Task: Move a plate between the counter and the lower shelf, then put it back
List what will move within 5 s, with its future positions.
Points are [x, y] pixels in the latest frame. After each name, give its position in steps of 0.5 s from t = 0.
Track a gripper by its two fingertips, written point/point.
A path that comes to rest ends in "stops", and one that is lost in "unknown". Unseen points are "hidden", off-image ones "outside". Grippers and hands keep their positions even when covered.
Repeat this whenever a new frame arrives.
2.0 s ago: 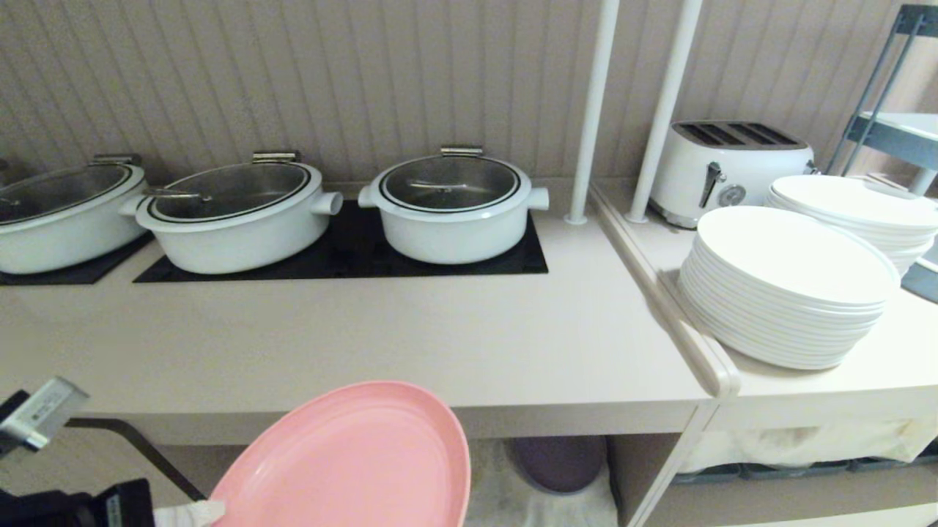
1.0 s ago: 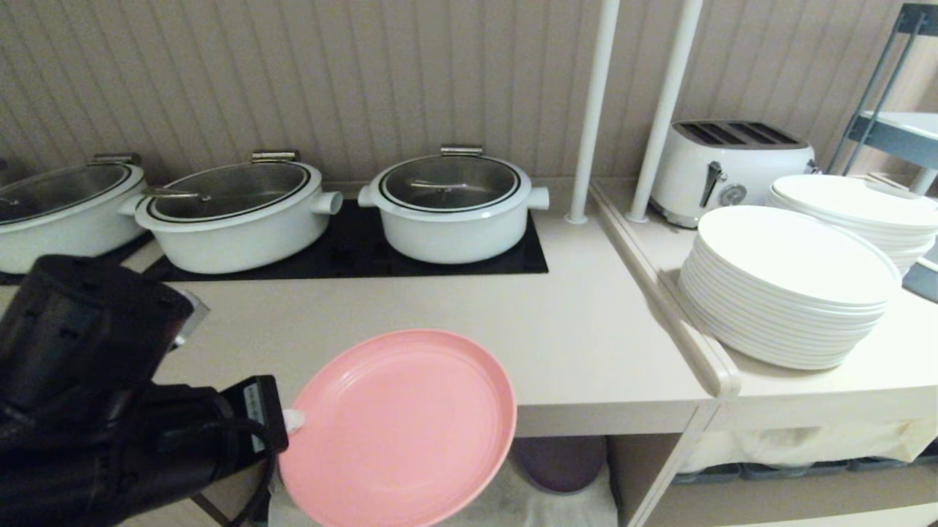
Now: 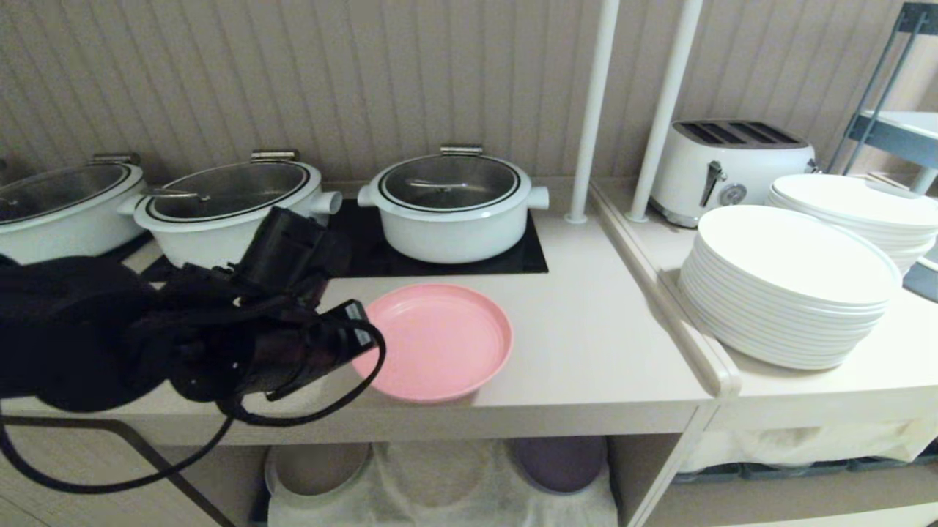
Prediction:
robot's left gripper: [351, 348]/[354, 347] [361, 346]/[363, 345] [364, 354]/[366, 353] [365, 358]/[367, 357] [364, 359]/[367, 358] [367, 354]/[370, 353] [343, 357]/[387, 334] [334, 363]/[394, 331] [319, 354]/[387, 318] [314, 347]/[356, 325] [316, 333]/[318, 332]

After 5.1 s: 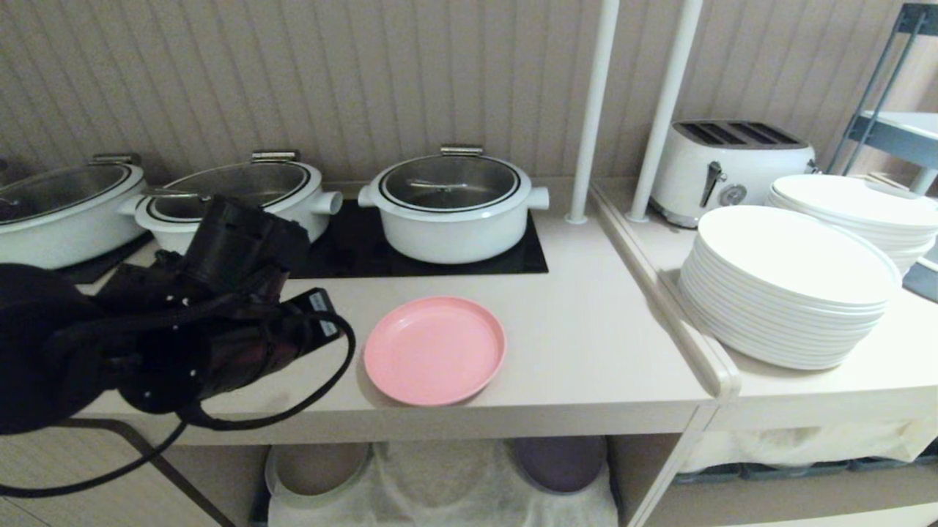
robot's left gripper: [314, 331]/[316, 330] [293, 340]/[295, 339] [259, 345]/[261, 343] [138, 318]/[141, 317] [37, 341]/[41, 342] [6, 397]/[10, 398] [3, 430]/[8, 431] [69, 497]/[72, 499] outside outside outside

